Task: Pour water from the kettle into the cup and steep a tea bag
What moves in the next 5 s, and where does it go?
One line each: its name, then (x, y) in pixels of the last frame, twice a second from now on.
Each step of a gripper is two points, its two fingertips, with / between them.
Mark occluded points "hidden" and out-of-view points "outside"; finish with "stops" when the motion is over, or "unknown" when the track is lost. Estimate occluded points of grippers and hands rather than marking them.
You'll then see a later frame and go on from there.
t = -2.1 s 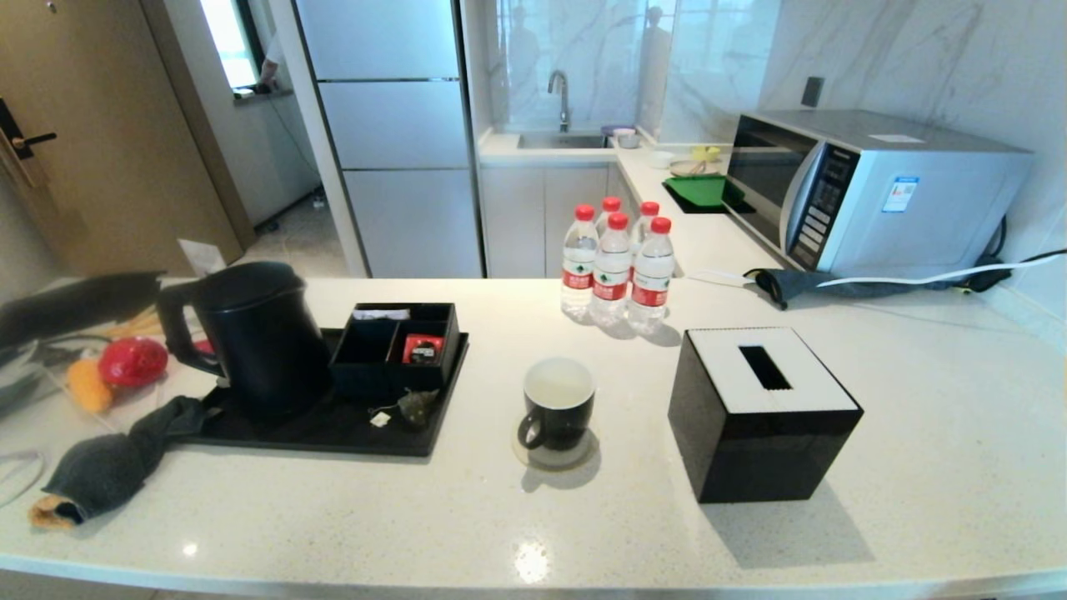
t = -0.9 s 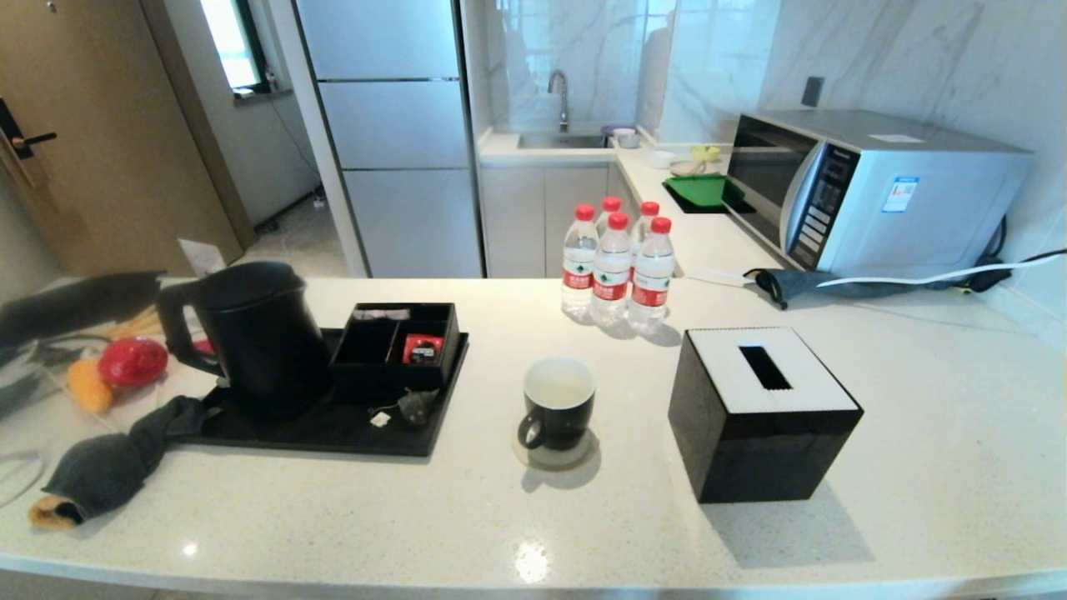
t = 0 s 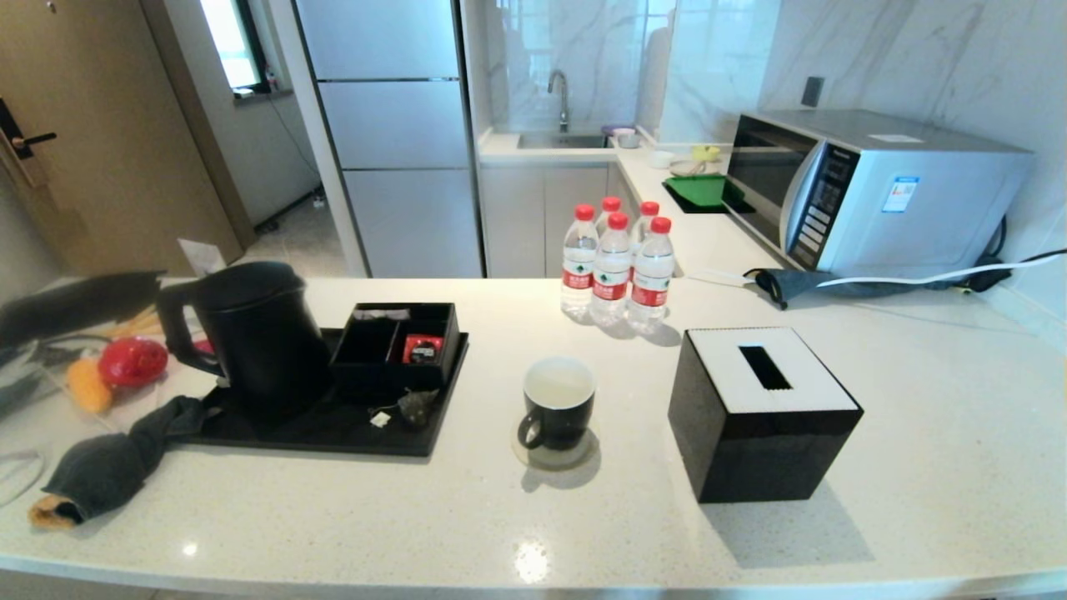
robot's left gripper: outside outside outside/(36, 397) outside/(94, 359) (30, 348)/(130, 331) (74, 343)/(164, 331) (89, 336)/(175, 326) (102, 322)/(184, 313) (122, 308)/(201, 301) (130, 299)/(207, 294) (139, 290)/(214, 288)

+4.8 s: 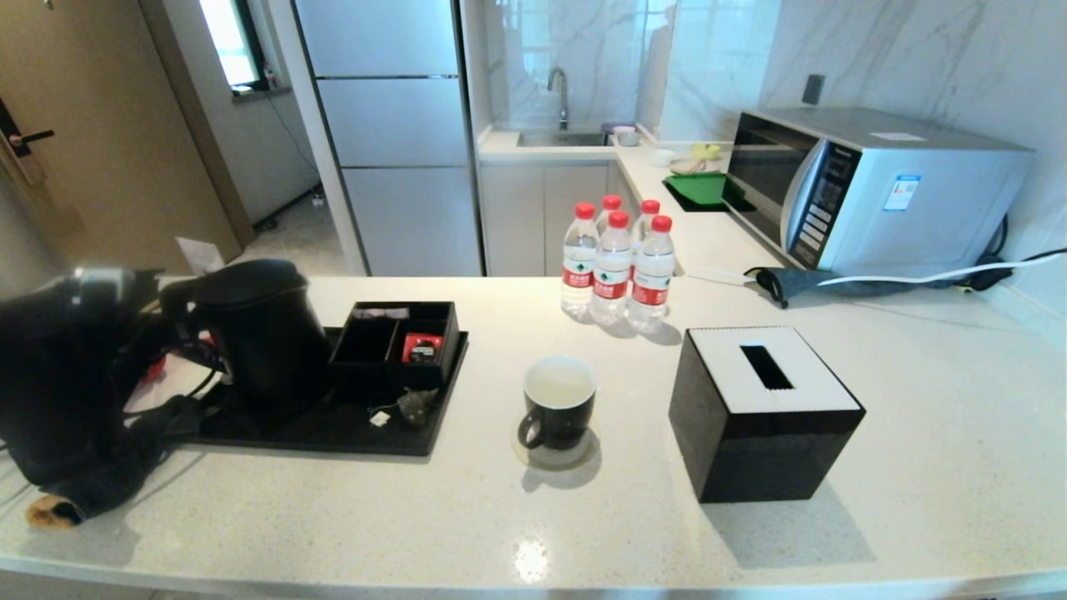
black electric kettle: (257, 335) (260, 333) (260, 332) (257, 324) (255, 316) (250, 307) (233, 292) (215, 277) (221, 270) (260, 270) (311, 281)
robot's left gripper: (132, 290)/(209, 286) (140, 289)/(215, 287) (160, 283)/(208, 283) (181, 280)/(198, 280) (184, 274)/(200, 273) (165, 257)/(182, 256) (143, 242)/(162, 241) (114, 221)/(134, 220) (86, 206)/(109, 205) (133, 190)/(156, 189) (220, 197)/(241, 197)

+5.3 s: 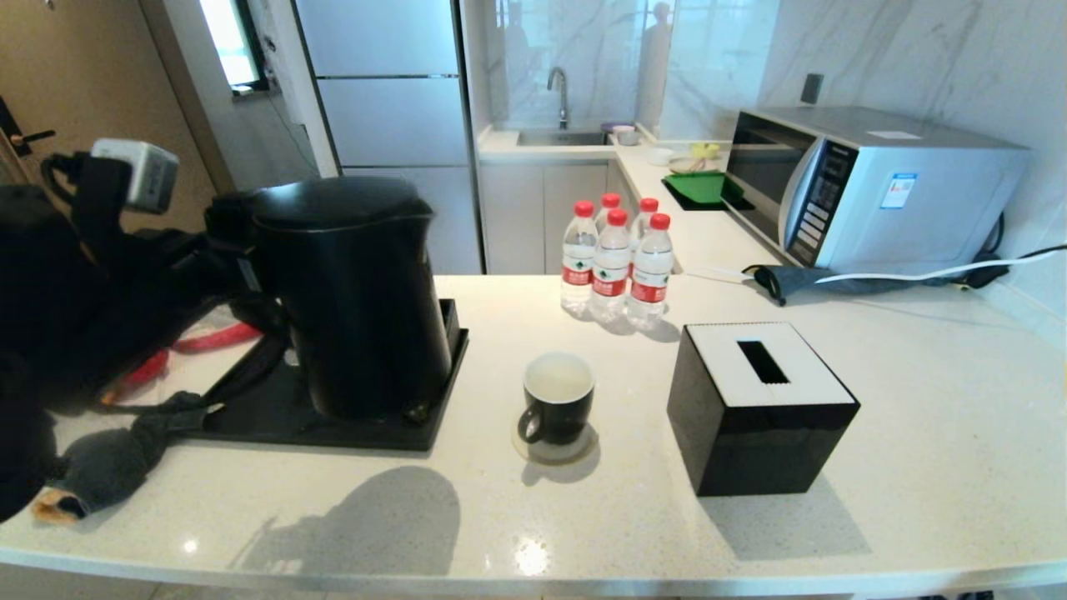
black electric kettle: (347, 295) (370, 314) (385, 338) (398, 349) (410, 354) (419, 357) (422, 352) (431, 345) stops
robot's left gripper: (252, 206)/(273, 207) (278, 222)/(300, 226) (297, 253)/(319, 257) (309, 256)/(331, 263) (343, 270)/(363, 279) (351, 258)/(371, 268) (357, 254)/(376, 265) (373, 249)/(391, 260) (377, 245)/(394, 257) (379, 247)/(396, 259) (388, 249)/(404, 262)

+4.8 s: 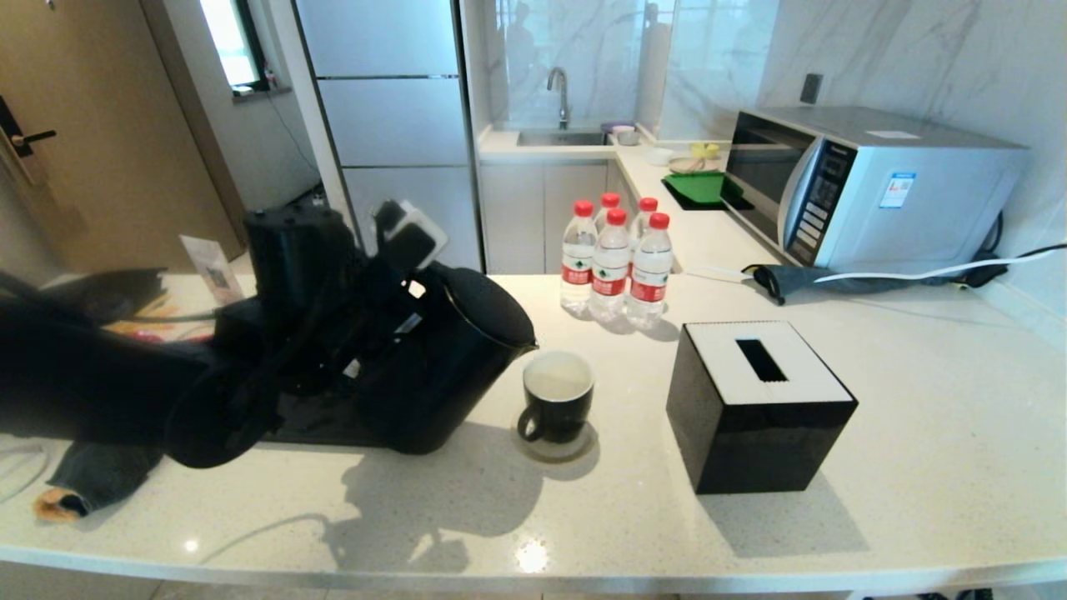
black electric kettle: (432, 350) (433, 352) (432, 351) (434, 350) (436, 344) (437, 342) (434, 339) (433, 334) stops
robot's left gripper: (385, 247)/(401, 260) (391, 252)/(407, 265) (395, 249)/(410, 262) (403, 247)/(417, 261) (405, 239)/(419, 253) (409, 237)/(423, 252) (409, 234)/(422, 249) (408, 228)/(421, 243) stops

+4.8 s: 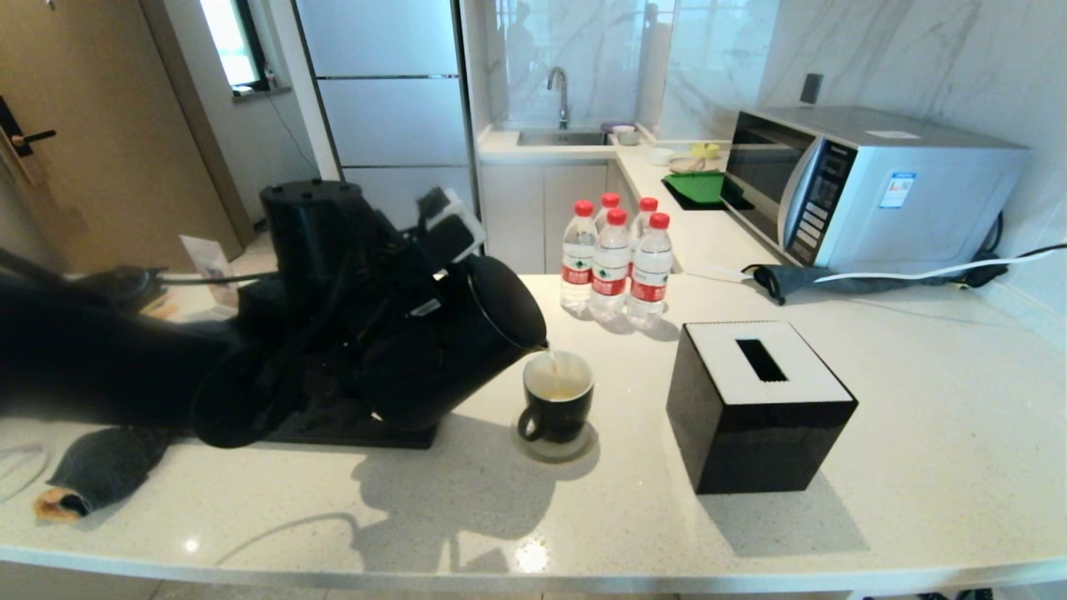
black electric kettle: (438, 328) (435, 331) (433, 331) (430, 330) (437, 326) (439, 317) (401, 283) (266, 237) (123, 258) (145, 294) (168, 308)
robot's left gripper: (411, 221)/(425, 236) (410, 222)/(424, 238) (410, 219)/(423, 236) (409, 219)/(423, 235) (404, 217)/(419, 231) (397, 214)/(414, 227) (329, 177)/(351, 187) (123, 152)/(154, 154) outside/(1, 196) (18, 236)/(47, 235) (44, 257)/(70, 255)

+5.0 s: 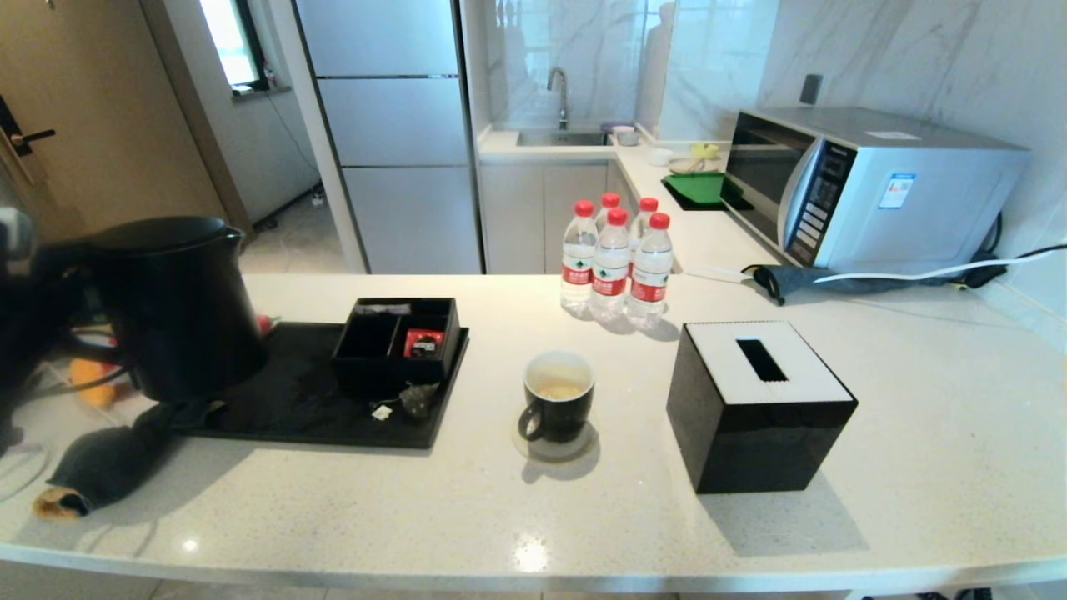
black electric kettle: (168, 308) (209, 313) (249, 314) (267, 319) (273, 324) stops
robot's left gripper: (44, 257)/(70, 255) (103, 265)/(125, 262) (151, 268)/(171, 266) (180, 281)/(198, 279) (182, 285)/(200, 282) (184, 287)/(202, 285) (164, 290)/(215, 283) (155, 302)/(224, 292) (146, 324)/(224, 312) (154, 341)/(201, 333) (172, 328)/(174, 328)

